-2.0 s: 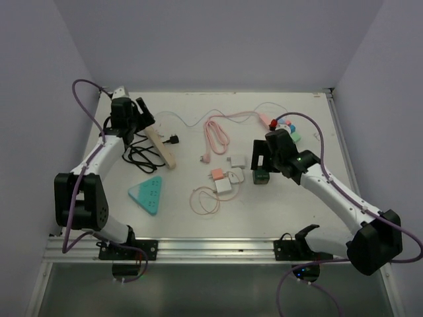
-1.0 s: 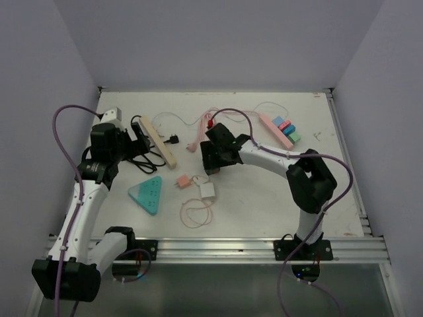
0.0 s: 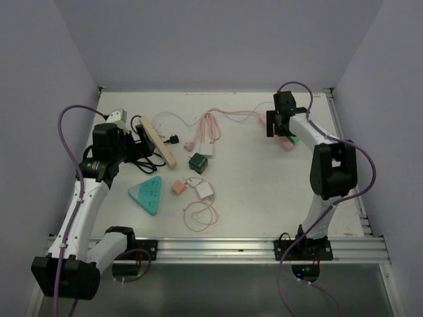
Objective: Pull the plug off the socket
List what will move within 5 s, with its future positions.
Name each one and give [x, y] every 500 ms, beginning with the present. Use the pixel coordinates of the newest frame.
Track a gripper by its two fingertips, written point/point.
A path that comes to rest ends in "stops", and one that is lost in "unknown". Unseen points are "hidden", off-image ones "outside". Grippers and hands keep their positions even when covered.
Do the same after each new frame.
pink power strip: [276, 131] [274, 131] [260, 133] [260, 133] [260, 133] [260, 134] [248, 143] [216, 150] [209, 157] [204, 158] [204, 160]
light blue charger with cable: hidden hidden [260, 122] hidden [260, 123] [260, 124] [248, 131] [218, 140] [210, 145] [206, 148] [208, 149]
pink plug adapter: hidden hidden [264, 127] hidden hidden hidden [252, 137] [225, 144] [218, 150] [214, 152] [216, 154]
bright blue plug adapter: hidden hidden hidden hidden [267, 135] hidden [254, 142] [228, 149] [222, 155] [219, 157] [221, 160]
light green plug: [294, 137] [291, 138] hidden hidden [268, 143] [268, 143] hidden hidden [225, 162] [223, 164] [225, 167]
robot's left gripper: [132, 151]/[154, 146] [133, 152]/[154, 147] [136, 153]/[157, 148] [138, 154]/[159, 149] [138, 155]/[158, 150] [138, 157]/[159, 152] [148, 158]/[167, 151] [177, 154]/[191, 144] [192, 151]/[204, 140] [190, 154]/[200, 142] [197, 148]/[201, 143]
robot's right gripper: [274, 136]/[293, 135] [277, 141]/[286, 139] [256, 161]/[257, 161] [245, 157]/[265, 154] [259, 142]/[280, 145] [257, 147]/[270, 148] [248, 155]/[258, 154] [224, 166]/[234, 163] [218, 171]/[227, 168] [215, 174]/[224, 170] [216, 177]/[224, 173]

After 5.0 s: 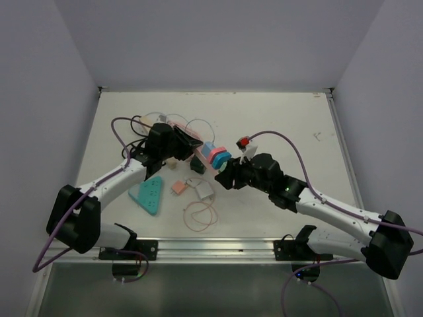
pink power strip: [204, 160] [202, 163] [202, 166] [201, 167] [198, 167] [197, 169] [198, 171] [200, 172] [200, 170] [194, 166] [192, 168]
light blue charger with cable: [208, 149] [209, 157] [208, 158] [207, 160] [206, 161] [205, 162] [206, 164] [207, 165] [211, 166] [220, 162] [230, 150]
pink plug adapter: [216, 155] [215, 164] [212, 167] [212, 169] [210, 170] [209, 172] [210, 174] [211, 176] [210, 175] [204, 171] [203, 176]
bright blue plug adapter: [221, 160] [219, 172] [215, 175] [214, 177] [212, 179] [210, 180] [212, 182] [214, 184] [213, 183] [205, 180] [203, 184]
light green plug: [225, 167] hidden [217, 183] [216, 186] [212, 188] [210, 189] [212, 191] [214, 193] [214, 191] [206, 187] [202, 192]
robot's left gripper: [197, 148]/[201, 143] [194, 144]/[199, 142] [197, 140]/[201, 140] [196, 140]/[201, 140] [195, 142]/[200, 142] [197, 142]/[202, 143] [197, 143]/[202, 143] [199, 151]/[208, 151] [201, 151]/[206, 152] [184, 144]/[190, 145] [192, 149]/[198, 151]
robot's right gripper: [216, 177]/[224, 173] [213, 183]/[230, 174] [210, 169]/[229, 160] [208, 167]/[218, 161] [203, 167]/[215, 161] [200, 165]/[207, 161] [201, 164]/[206, 161] [202, 167]/[208, 164] [206, 169]/[211, 166] [217, 170]/[222, 166] [228, 150]/[235, 149]

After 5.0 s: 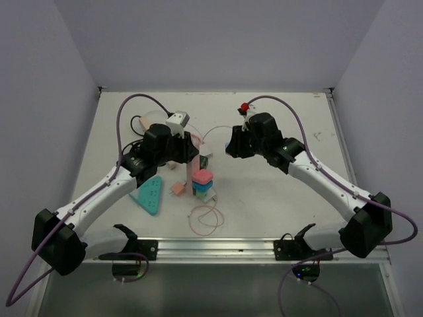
pink power strip: [192, 168] [190, 169] [190, 169] [190, 169] [190, 169] [189, 168] [169, 158] [171, 152] [177, 160] stops
light blue charger with cable: [230, 148] [230, 173] [230, 180] [229, 180] [229, 180] [229, 180] [229, 180] [229, 180] hidden [229, 180] [229, 180]
pink plug adapter: [203, 176] [201, 176] [201, 175] [201, 175] [202, 174] [203, 172] [219, 176] [235, 181] [226, 180] [215, 183] [215, 183]
bright blue plug adapter: [203, 184] [202, 185] [202, 184] [202, 184] [202, 185] [201, 184] [181, 171] [184, 163] [191, 173] stops
light green plug: [202, 192] [202, 193] [202, 192] [202, 193] [202, 193] [201, 192] [181, 179] [184, 171] [192, 182] stops
robot's left gripper: [192, 149]/[198, 151] [189, 149]/[194, 151] [187, 148]/[192, 149] [188, 150]/[193, 151] [188, 150]/[194, 151] [187, 148]/[193, 150] [168, 140]/[175, 141] [167, 130]/[173, 131] [173, 139]/[179, 140] stops
robot's right gripper: [227, 150]/[233, 149] [224, 173]/[230, 173] [227, 169]/[245, 170] [206, 168]/[224, 161] [191, 179]/[208, 170] [194, 180]/[206, 173] [206, 184]/[218, 175] [229, 186]/[244, 179] [218, 177]/[237, 168] [197, 168]/[215, 157] [181, 181]/[198, 169]

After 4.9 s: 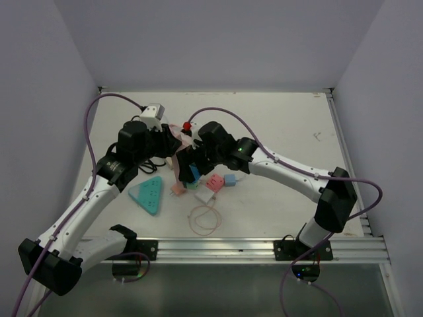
pink power strip: [178, 160] [178, 160] [174, 162] [165, 155] [170, 156] [177, 157] [180, 154] [180, 153] [186, 157] [188, 158] [169, 160]
bright blue plug adapter: [192, 174] [193, 173] [202, 176] [230, 176] [229, 172] hidden hidden hidden hidden hidden hidden
light green plug: [192, 184] [192, 184] [184, 180] [176, 173] [182, 175] [190, 176] [192, 172] [193, 173] [202, 174] [204, 174] [203, 178]
robot's left gripper: [175, 141]/[181, 142] [174, 141]/[180, 142] [168, 138]/[175, 139] [155, 132]/[163, 133] [167, 134]/[173, 135] [170, 134]/[177, 134] [172, 130]/[178, 131] [172, 130]/[178, 130] [171, 131]/[179, 131] [169, 133]/[178, 133] [165, 139]/[169, 139]
robot's right gripper: [180, 178]/[198, 165] [185, 181]/[197, 171] [192, 183]/[204, 172] [223, 185]/[236, 176] [218, 177]/[235, 169] [196, 177]/[212, 165] [189, 176]/[196, 170] [192, 177]/[196, 173] [200, 178]/[205, 174] [204, 176]/[209, 172] [202, 180]/[206, 176]

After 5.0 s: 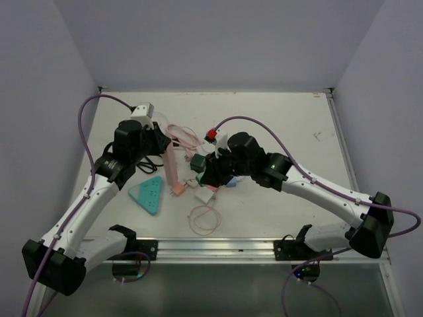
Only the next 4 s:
pink power strip: [169, 160] [170, 162] [170, 162] [171, 156] [172, 140] [181, 133] [201, 131] stops
light green plug: [203, 178] [212, 171] [224, 187] [232, 200] [234, 204] stops
robot's left gripper: [165, 139]/[169, 139] [164, 139]/[169, 139] [163, 141]/[168, 141] [164, 131]/[169, 131] [155, 115]/[158, 112] [151, 122]/[163, 113] [112, 106]/[136, 97] [49, 112]/[82, 97] [44, 109]/[78, 95]
robot's right gripper: [202, 180]/[206, 176] [207, 173]/[213, 170] [219, 181]/[227, 180] [224, 168]/[244, 165] [247, 162]/[269, 157] [259, 159]/[284, 154] [287, 142]/[317, 140] [324, 137]/[360, 139] [329, 131]/[365, 135]

